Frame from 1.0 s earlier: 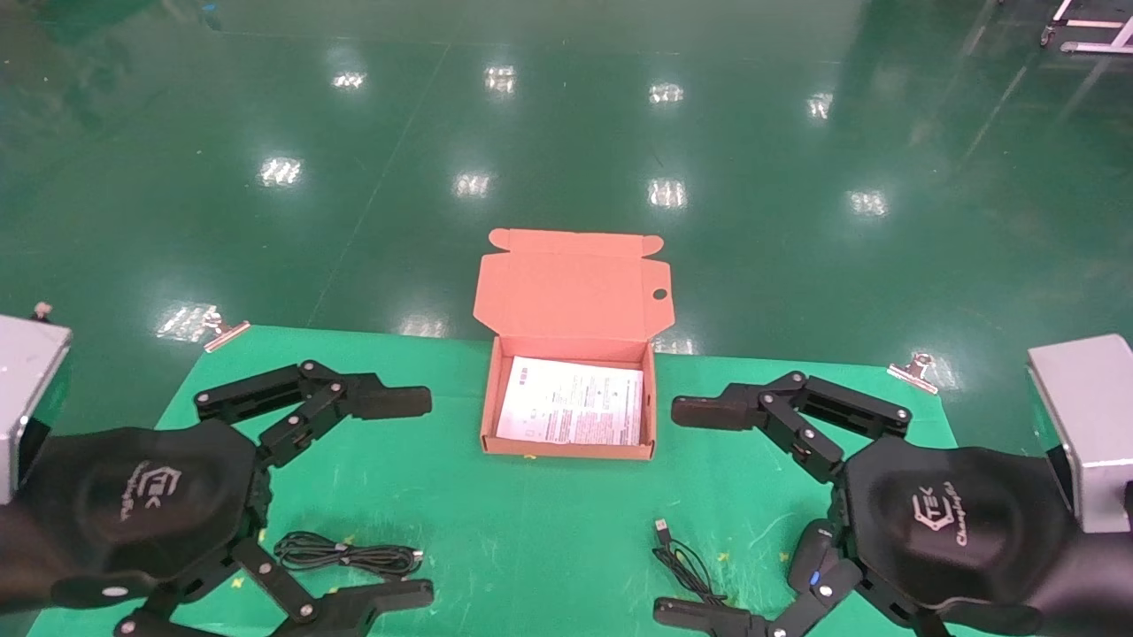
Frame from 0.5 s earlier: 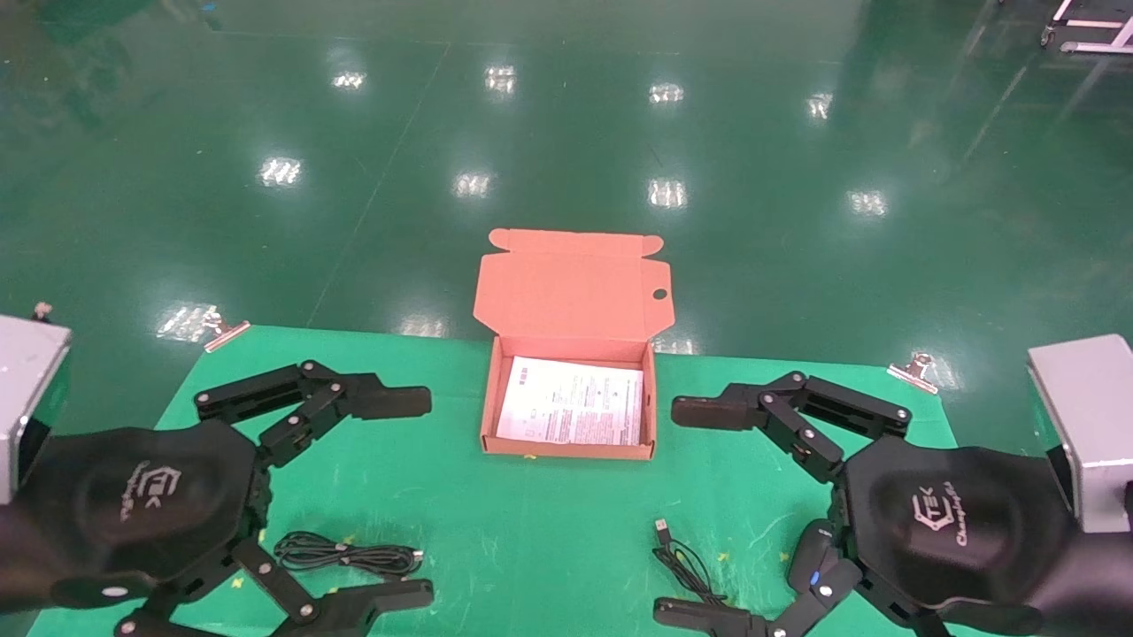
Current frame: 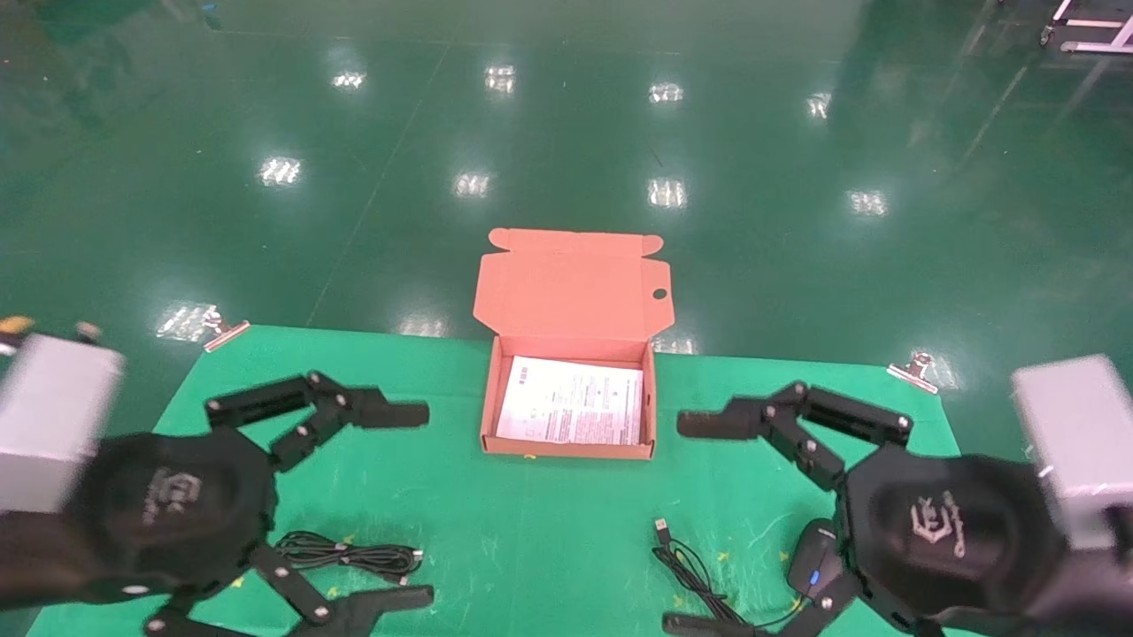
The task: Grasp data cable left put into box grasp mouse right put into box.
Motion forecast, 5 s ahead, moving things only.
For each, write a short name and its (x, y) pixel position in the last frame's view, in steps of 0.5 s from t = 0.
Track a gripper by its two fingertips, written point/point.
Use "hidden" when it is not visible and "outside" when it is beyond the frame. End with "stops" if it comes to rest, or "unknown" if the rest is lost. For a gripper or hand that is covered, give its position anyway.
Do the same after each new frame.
black coiled data cable: (349, 556) (349, 556) (349, 556) (349, 556) (349, 556) (349, 556) (349, 556) (349, 557) (352, 561) (329, 520) (356, 394)
black wired mouse: (814, 559) (814, 559) (814, 559) (814, 559) (814, 559) (816, 558) (816, 557) (816, 557) (820, 554) (832, 506) (717, 399)
robot's left gripper: (422, 590)/(424, 446) (416, 611)/(431, 503) (392, 595)/(416, 515) (347, 608)/(358, 533) (348, 614)/(347, 545) (347, 604)/(345, 537) (349, 599)/(348, 542) (352, 588)/(352, 556) (350, 578)/(350, 566) (339, 516)/(340, 506) (374, 353)/(373, 343)
robot's right gripper: (691, 609)/(694, 462) outside/(732, 556) outside/(790, 568) outside/(756, 556) (716, 630)/(716, 555) outside/(707, 566) (703, 633)/(705, 570) (700, 619)/(702, 583) (702, 598)/(703, 588) (746, 425)/(748, 419) (693, 182)/(696, 176)

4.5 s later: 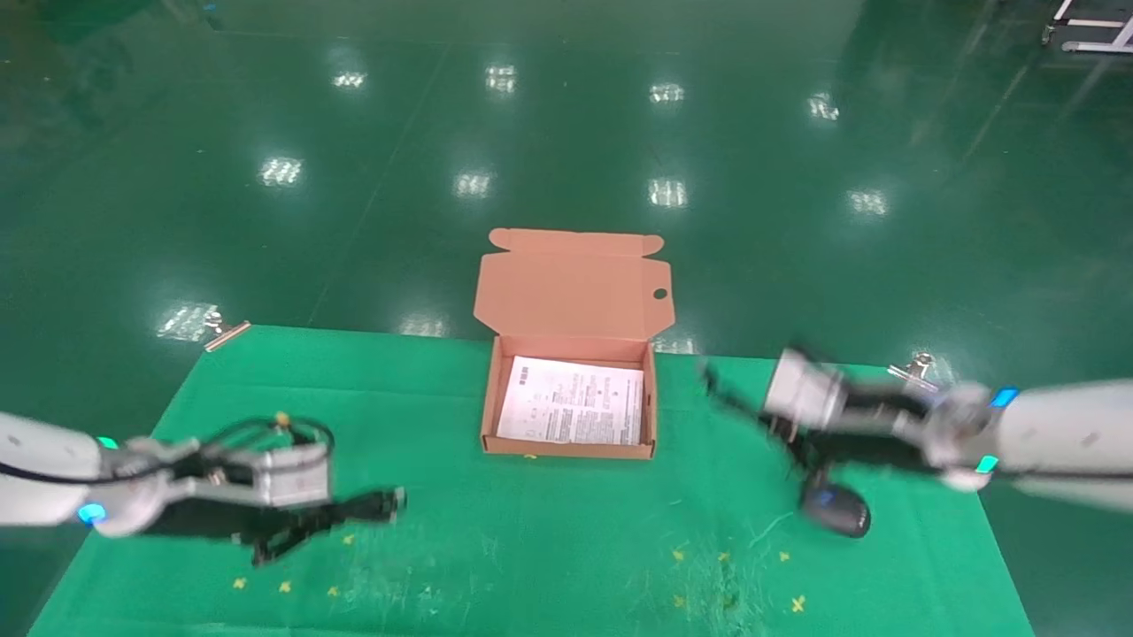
black coiled data cable: (329, 520) (356, 394) (384, 267) (377, 214) (320, 270) (297, 292) (297, 292) (310, 298) (389, 331) (516, 370) (552, 382)
black wired mouse: (832, 506) (717, 399) (602, 291) (531, 254) (527, 324) (541, 388) (555, 414) (554, 418) (566, 425) stops
robot's left gripper: (339, 516)/(340, 506) (374, 353)/(373, 343) (392, 228)/(389, 218) (365, 232)/(362, 222) (299, 290)/(297, 281) (282, 301)/(280, 292) (282, 302)/(280, 292) (293, 307)/(291, 298) (386, 342)/(385, 334) (499, 366)/(499, 358) (552, 377)/(552, 369)
robot's right gripper: (746, 425)/(748, 419) (693, 182)/(696, 176) (575, 111)/(578, 104) (534, 138)/(536, 131) (522, 237)/(524, 231) (527, 301)/(530, 295) (559, 345)/(562, 340) (557, 352)/(560, 344) (606, 320)/(618, 296) (695, 297)/(724, 246) (747, 295)/(789, 228)

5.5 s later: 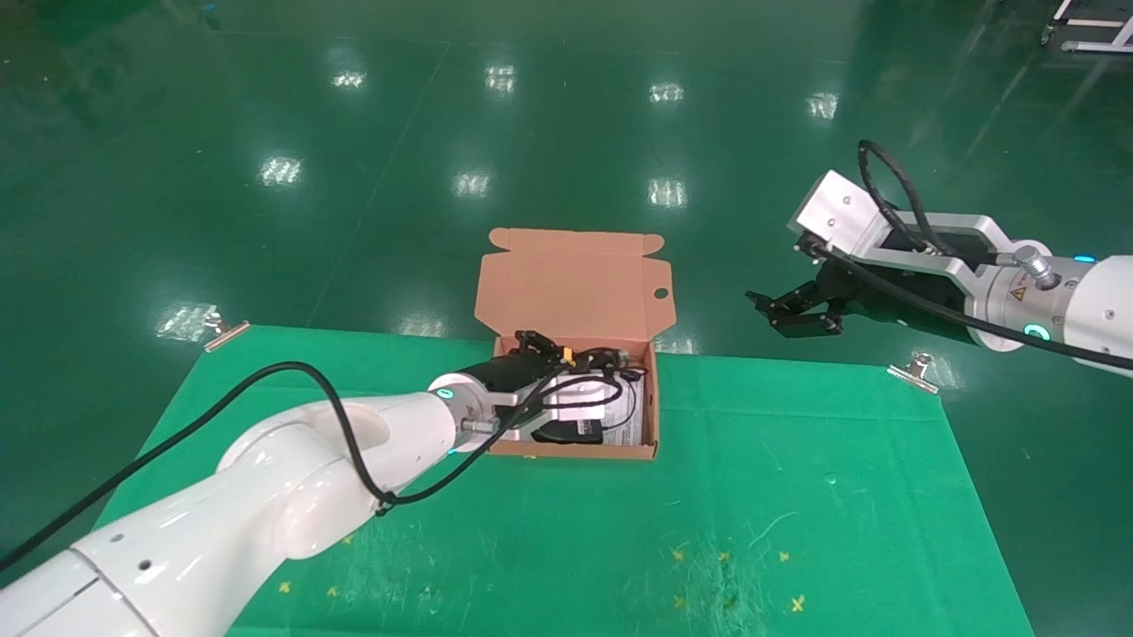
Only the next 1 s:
robot's left gripper: (556, 378)/(556, 367) (528, 309)/(525, 280) (490, 246)/(474, 192)
robot's right gripper: (751, 295)/(795, 227) (756, 253)/(801, 181) (768, 241)/(812, 164)

